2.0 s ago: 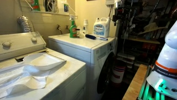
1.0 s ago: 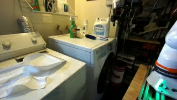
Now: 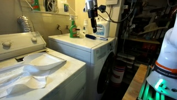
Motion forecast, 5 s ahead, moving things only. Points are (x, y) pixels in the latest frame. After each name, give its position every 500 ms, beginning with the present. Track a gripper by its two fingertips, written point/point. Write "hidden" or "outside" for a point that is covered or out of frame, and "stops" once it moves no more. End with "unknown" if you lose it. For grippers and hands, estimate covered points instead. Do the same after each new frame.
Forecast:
gripper: (95, 32)/(94, 33) (80, 35)/(80, 36) (79, 34)/(80, 36) (66, 34)/(69, 36) (41, 40)/(48, 44) (33, 44)/(42, 48) (27, 52)/(30, 59) (15, 63)/(10, 79) (17, 64)/(12, 81) (13, 69)/(5, 87) (4, 79)/outside

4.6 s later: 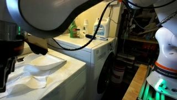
white paper towel: hidden hidden hidden hidden hidden hidden hidden hidden (1, 26) (23, 11) (64, 9)
gripper: (10, 71)/(2, 90) (2, 81)/outside outside outside outside outside outside outside outside outside outside

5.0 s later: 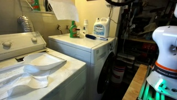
white paper towel: (64, 9) (70, 7) (71, 9) (75, 17) (80, 25) (83, 28) (83, 29) (84, 34) (86, 37) (87, 40) (87, 41)
gripper: outside outside outside (74, 9)/(74, 9) (84, 21)/(84, 22) (85, 23)/(85, 23) (86, 24)/(86, 24) (87, 30)/(87, 30) (90, 32)/(90, 32) (91, 36)/(91, 36) (91, 40)/(91, 40)

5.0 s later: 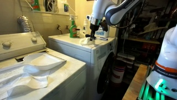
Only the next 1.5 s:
gripper: (91, 40)/(91, 40) (91, 40)/(91, 42) (91, 32)/(89, 35) (93, 19)/(88, 20)

